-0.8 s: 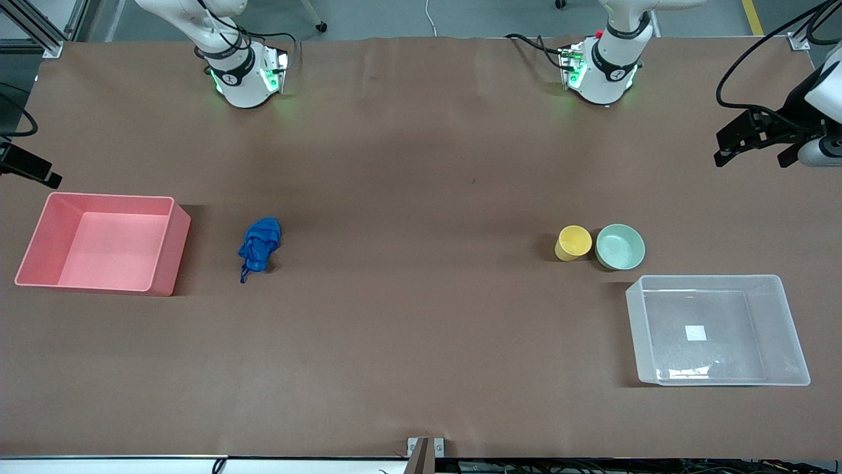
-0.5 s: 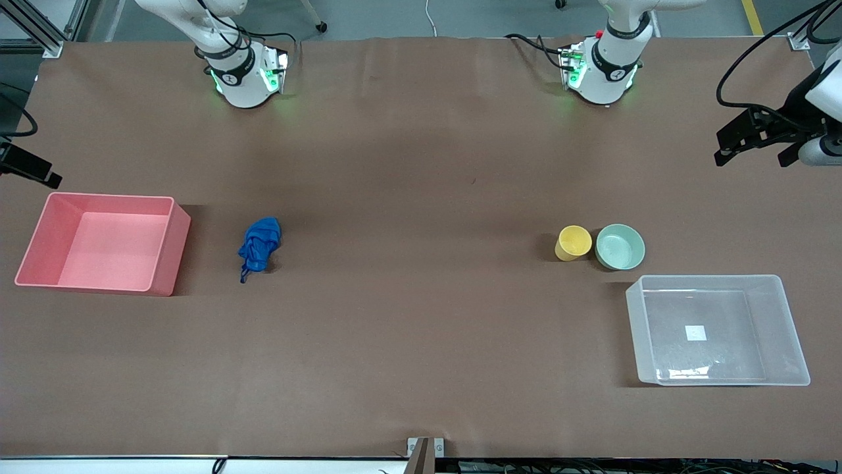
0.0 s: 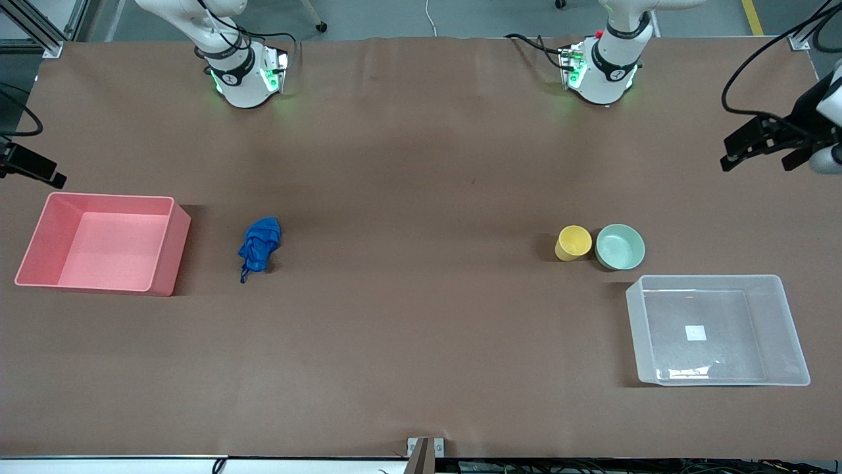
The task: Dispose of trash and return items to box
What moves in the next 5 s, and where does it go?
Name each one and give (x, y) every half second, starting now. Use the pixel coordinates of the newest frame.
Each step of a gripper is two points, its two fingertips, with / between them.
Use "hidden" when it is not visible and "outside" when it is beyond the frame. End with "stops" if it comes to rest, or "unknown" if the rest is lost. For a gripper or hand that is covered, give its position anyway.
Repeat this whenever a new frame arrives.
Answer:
crumpled blue cloth: (261, 246) (261, 246) (261, 246) (261, 246) (261, 246) (226, 246) (192, 245) (165, 246) (138, 247) (130, 248) (129, 249)
green bowl: (620, 246) (620, 246) (620, 246) (620, 246) (620, 246) (622, 241) (627, 241) (654, 276) (681, 310) (685, 323) (683, 325)
robot's left gripper: (725, 167)/(781, 167) (677, 213)/(723, 212) (646, 239)/(685, 239) (629, 255)/(663, 254) (623, 253)/(653, 253) (631, 251)/(637, 251) (649, 236)/(650, 236) (711, 257)/(712, 257) (713, 317)/(715, 317) (702, 328)/(709, 328) (727, 326)/(765, 327)
robot's right gripper: (8, 172)/(61, 182) (25, 180)/(78, 188) (167, 243)/(208, 245) (223, 253)/(257, 253) (246, 252)/(268, 251) (253, 252)/(258, 252) (160, 248)/(166, 249) (62, 234)/(67, 235) (102, 244)/(114, 245) (76, 245)/(110, 247) (58, 231)/(99, 240)

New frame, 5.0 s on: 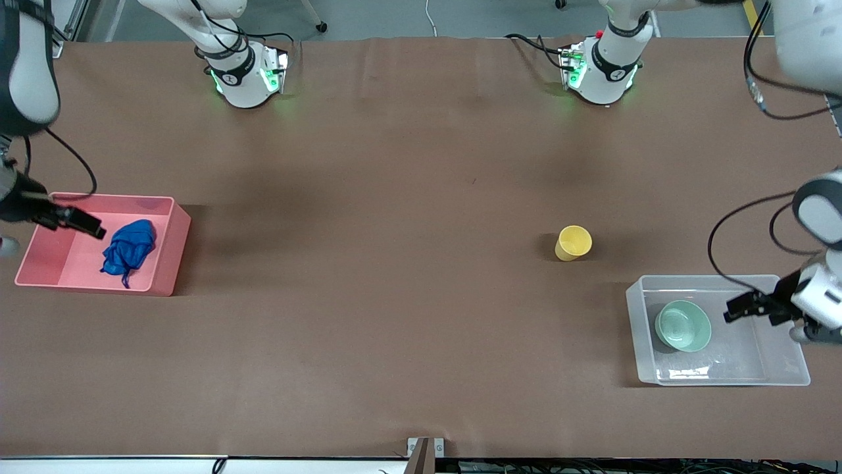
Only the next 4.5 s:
yellow cup: (574, 242) (574, 242) (574, 242) (574, 242) (571, 244) (601, 257) (639, 279) (663, 304) (684, 325) (687, 325)
robot's left gripper: (728, 321)/(768, 323) (647, 246)/(688, 253) (585, 226)/(621, 235) (571, 245)/(602, 252) (578, 250)/(583, 252) (599, 257)/(600, 257) (698, 298)/(700, 298) (702, 324)/(704, 324) (706, 334)/(726, 335) (741, 288)/(789, 290)
robot's right gripper: (57, 227)/(100, 235) outside/(36, 169) outside/(51, 172) outside/(44, 171) outside/(44, 170) outside/(47, 169) stops

